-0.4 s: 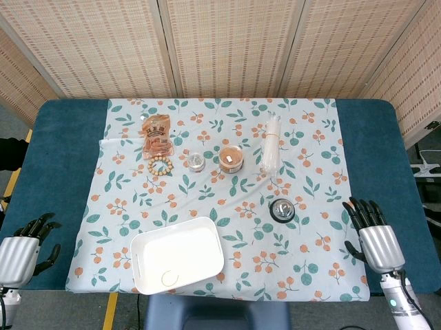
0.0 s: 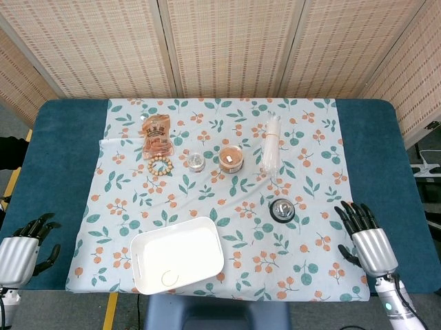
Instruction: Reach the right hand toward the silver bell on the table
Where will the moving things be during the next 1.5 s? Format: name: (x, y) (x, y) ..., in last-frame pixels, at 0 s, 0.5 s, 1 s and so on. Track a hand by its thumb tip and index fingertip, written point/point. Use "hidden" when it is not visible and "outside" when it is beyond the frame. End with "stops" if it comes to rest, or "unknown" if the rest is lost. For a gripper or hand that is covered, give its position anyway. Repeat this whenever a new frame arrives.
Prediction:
right robot hand: (340, 245)/(336, 207) (309, 230)/(291, 201) (288, 221)/(271, 195) (286, 218)/(269, 193)

